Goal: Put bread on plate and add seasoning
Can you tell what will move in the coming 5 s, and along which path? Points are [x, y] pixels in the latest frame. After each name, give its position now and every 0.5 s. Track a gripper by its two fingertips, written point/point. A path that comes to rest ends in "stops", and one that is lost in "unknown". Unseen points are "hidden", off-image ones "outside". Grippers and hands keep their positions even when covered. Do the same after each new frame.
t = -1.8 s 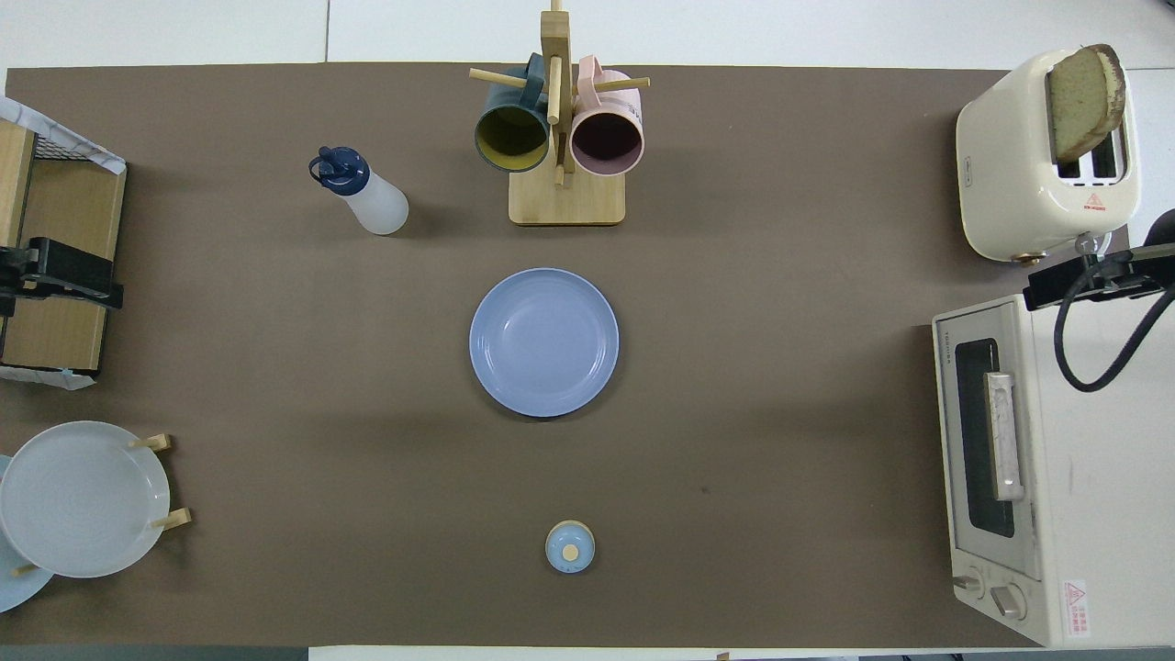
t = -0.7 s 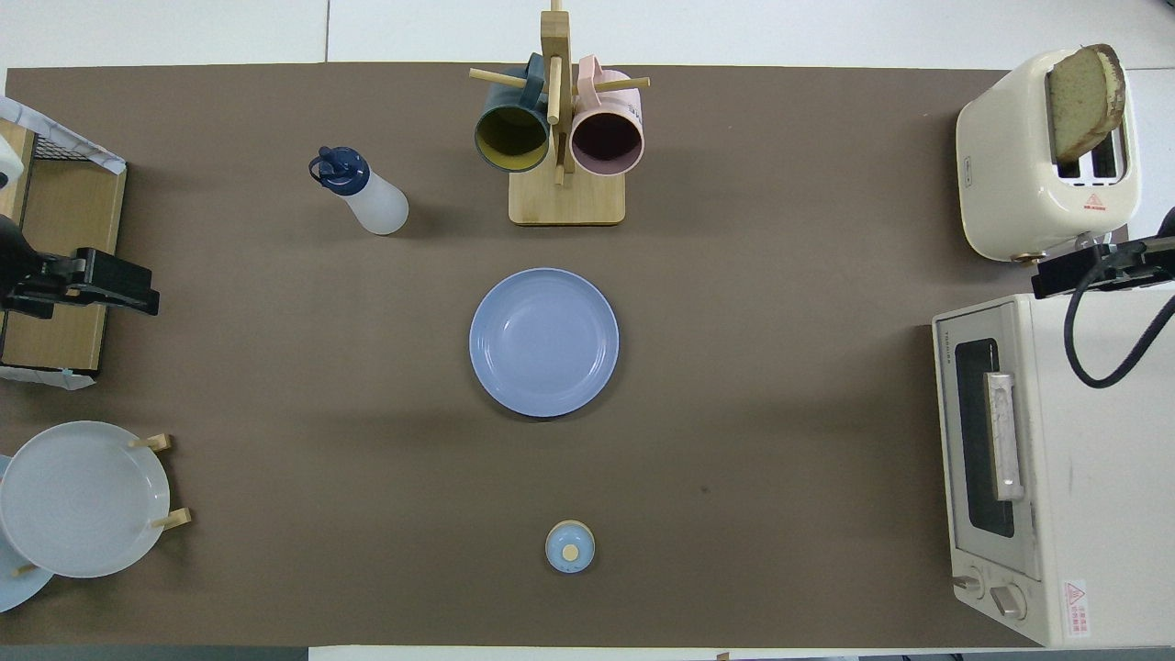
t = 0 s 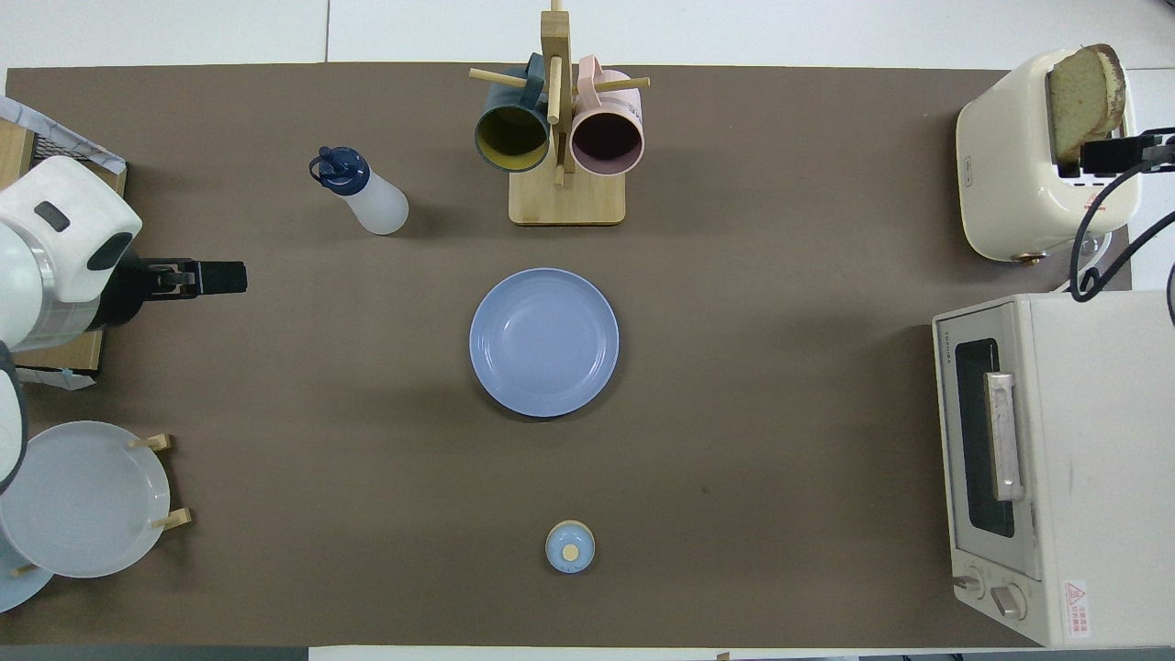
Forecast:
slice of bread: [1081, 108] [1081, 108] [1081, 108] [1082, 108] [1089, 105] [1125, 90] [1085, 125] [918, 202] [733, 274] [604, 317] [545, 323]
robot's left gripper: [234, 273]/[145, 277] [313, 280]/[233, 281] [346, 286]/[273, 284] [382, 274]/[314, 270] [393, 273]/[329, 270] [399, 254]/[335, 250] [394, 225]/[330, 224] [397, 208]/[332, 207] [398, 192]/[333, 191] [399, 184]/[335, 183] [394, 178]/[330, 178]
robot's right gripper: outside/[1092, 152] outside/[1084, 124] [1159, 107]/[1090, 115] [1149, 100]/[1095, 109] [1131, 96]/[1122, 98] [1173, 66]/[1168, 69] outside [960, 161]/[953, 164] [760, 268]/[754, 269] [601, 315]/[595, 315] [545, 316]/[540, 316]

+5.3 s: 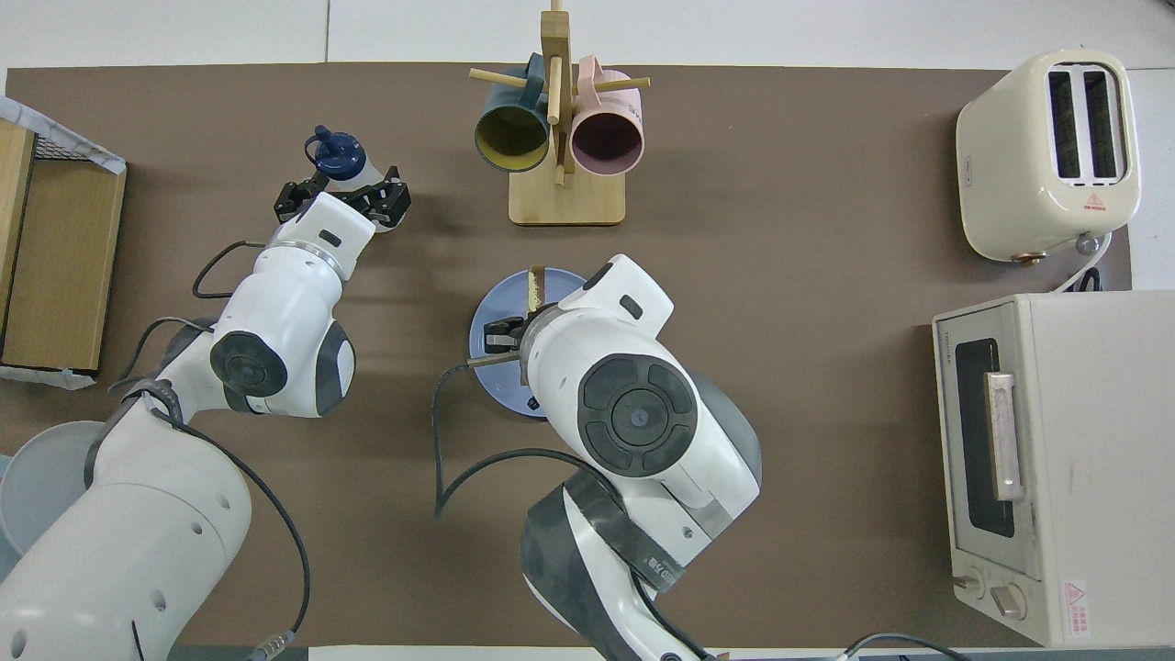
slice of bread: [534, 329] [536, 336] [556, 339] [578, 336] [592, 335] stops
squeeze bottle with blue cap: [362, 182] [364, 180] [359, 178] [348, 170] [329, 154] [313, 150] [288, 160] [271, 200] [282, 270] [297, 319] [317, 347]
robot's left gripper: [389, 168]/[325, 168] [392, 170]/[328, 170] [383, 169]/[348, 170] [375, 161]/[345, 163] [353, 145]/[325, 148] [341, 150]/[310, 150] [319, 163]/[285, 154] [297, 220]/[265, 200] [296, 308]/[275, 277] [306, 354]/[295, 318] [327, 377]/[320, 340]
robot's right gripper: [539, 320]/[534, 320] [550, 334]/[545, 335] [593, 340]/[589, 340] [619, 333]/[614, 333] [637, 333]/[632, 332] [637, 342]/[633, 341] [657, 342]/[605, 336] [703, 310]/[630, 299] [883, 247]/[801, 238] [823, 262]/[734, 238] [646, 292]/[558, 255]

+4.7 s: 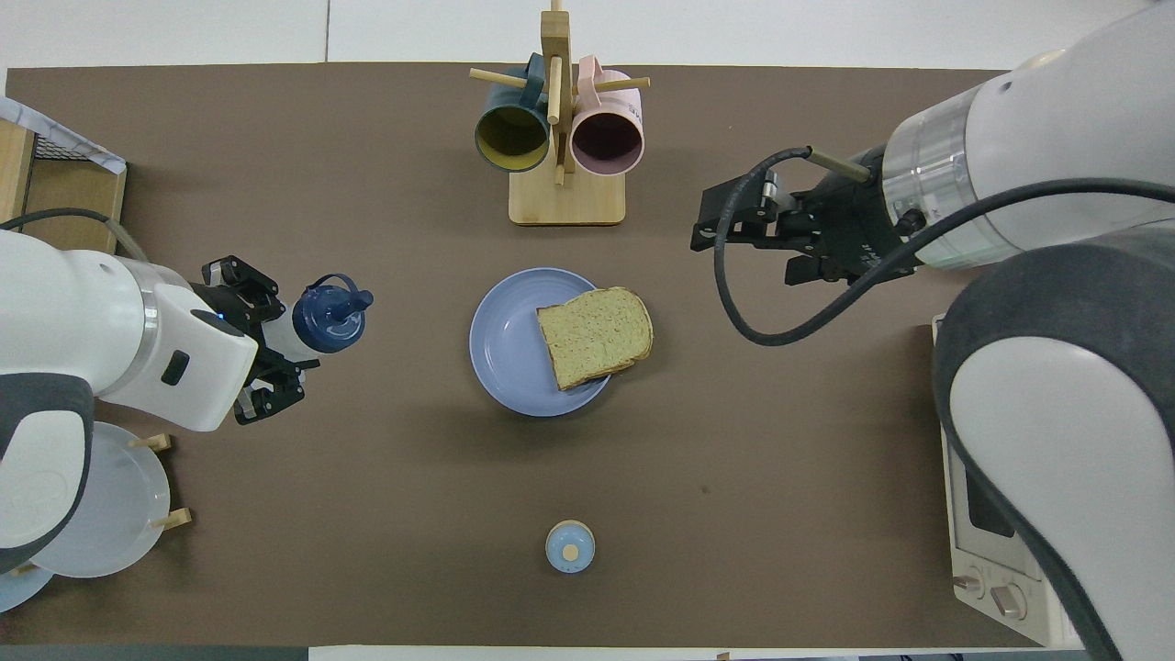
squeeze bottle with blue cap: [301, 330] [325, 354] [327, 357] [329, 359] [329, 362] [330, 362] [332, 363] [333, 361] [337, 362] stops
robot's left gripper: [308, 361]/[298, 325] [335, 382]/[328, 344] [342, 386]/[335, 348] [345, 388]/[339, 350] [347, 389]/[341, 351] [348, 390]/[342, 352] [351, 391]/[345, 354] stops
robot's right gripper: [782, 271]/[696, 239] [577, 304]/[490, 264] [465, 332]/[402, 307] [445, 335]/[386, 317] [432, 334]/[379, 319] [429, 332]/[381, 318] [416, 328]/[394, 321] [409, 325]/[399, 320] [428, 288]/[424, 284] [467, 290]/[439, 268] [621, 291]/[532, 268]

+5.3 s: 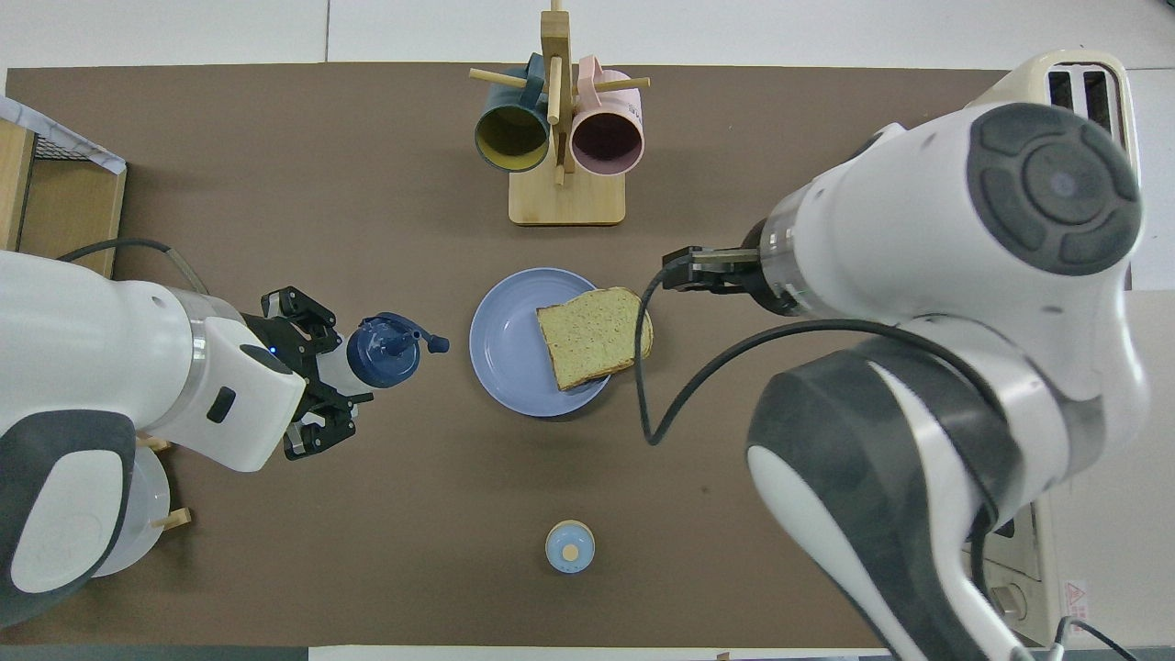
squeeze bottle with blue cap: [351, 365] [393, 380] [415, 378] [432, 378] [470, 379] [476, 376] [479, 374] [471, 372] [455, 360] [434, 347] [412, 313]
robot's left gripper: [362, 394]/[355, 356] [379, 403]/[371, 365] [388, 394]/[383, 356] [421, 387]/[417, 352] [458, 388]/[457, 354] [450, 387]/[451, 355] [450, 381]/[455, 349] [438, 380]/[443, 348] [426, 366]/[433, 335] [407, 356]/[416, 325] [378, 312]/[388, 280]
robot's right gripper: [775, 282]/[684, 279] [1022, 310]/[924, 304] [1094, 311]/[990, 310] [1087, 306]/[984, 306] [1089, 303]/[987, 302] [1098, 302]/[995, 300] [1111, 302]/[1008, 298] stops

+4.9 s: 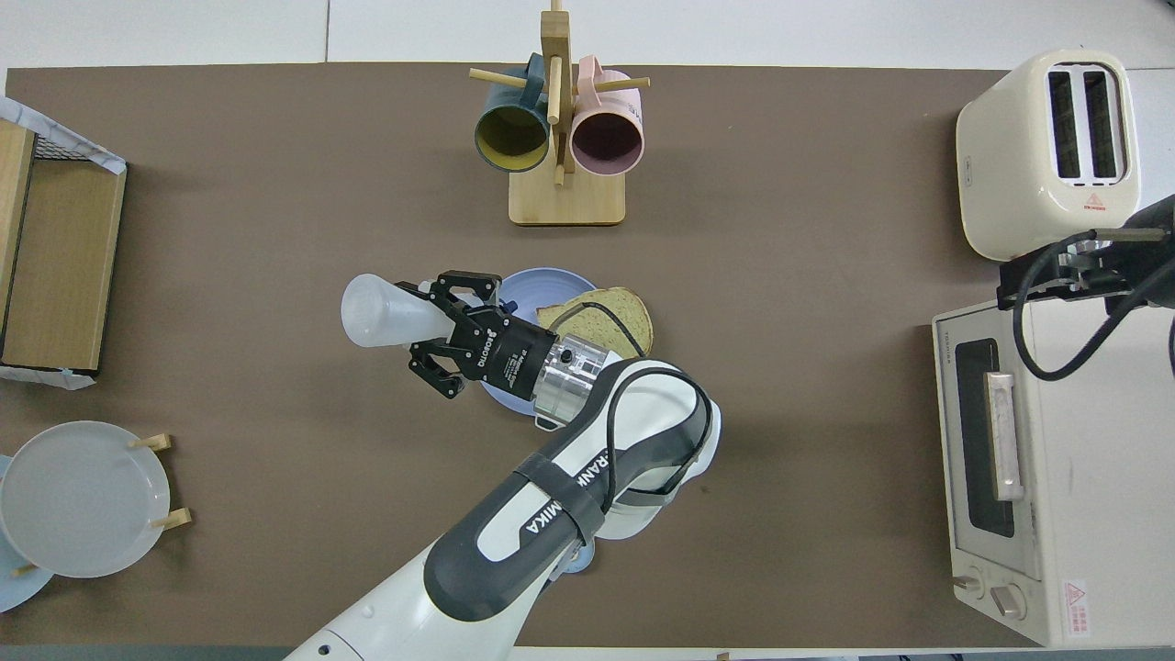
squeeze bottle with blue cap: [411, 314] [428, 312] [492, 329] [462, 299] [420, 266] [499, 326] [472, 314] [404, 272] [393, 277] [333, 263] [320, 206]
robot's left gripper: [384, 317]/[393, 285] [405, 314]/[415, 282] [475, 328]/[489, 298] [428, 293]/[438, 262] [387, 264]/[395, 232] [482, 331]/[495, 302] [444, 310]/[454, 280] [381, 275]/[386, 243] [367, 284]/[367, 250] [315, 282]/[301, 246] [289, 251]/[259, 220]

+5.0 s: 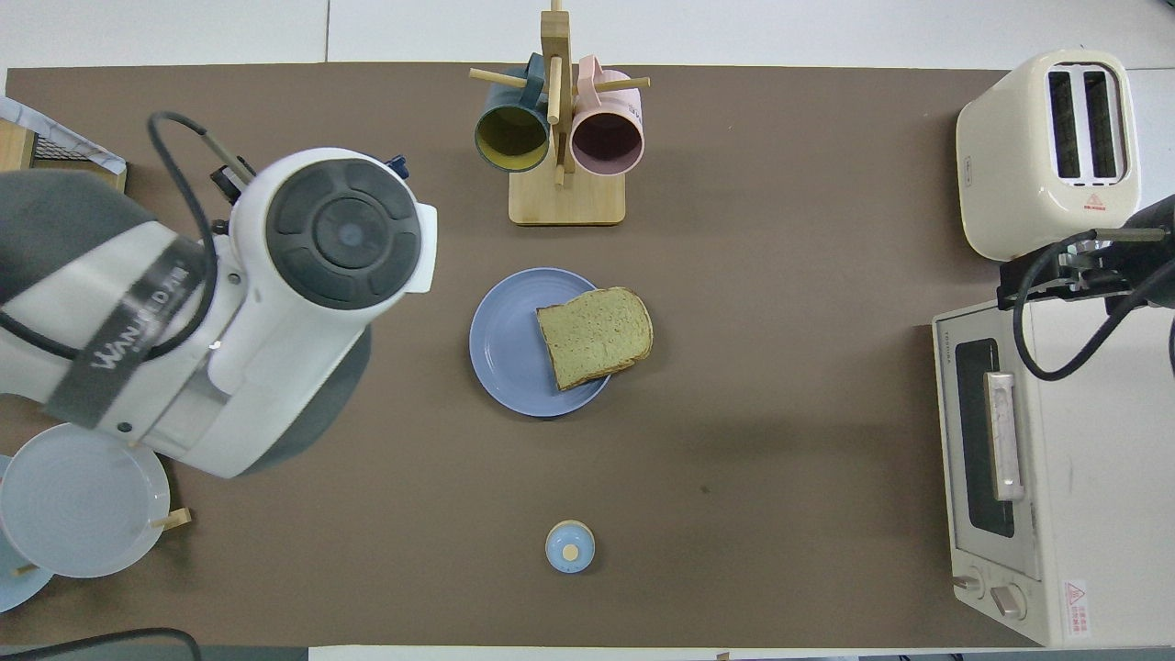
squeeze bottle with blue cap: [319, 204] [276, 166] [255, 150] [250, 155] [268, 169] [295, 184] [320, 199] [354, 214] [358, 217] [356, 222] [364, 231]
robot's left gripper: [288, 250]/[258, 219] [281, 206]/[244, 183] [280, 165]/[243, 153] [280, 165]/[244, 161] [299, 165]/[266, 163] [326, 178]/[297, 177] [346, 197]/[319, 196] [378, 213]/[351, 210] [382, 215]/[355, 212] [392, 223]/[341, 216] [397, 234]/[335, 226]

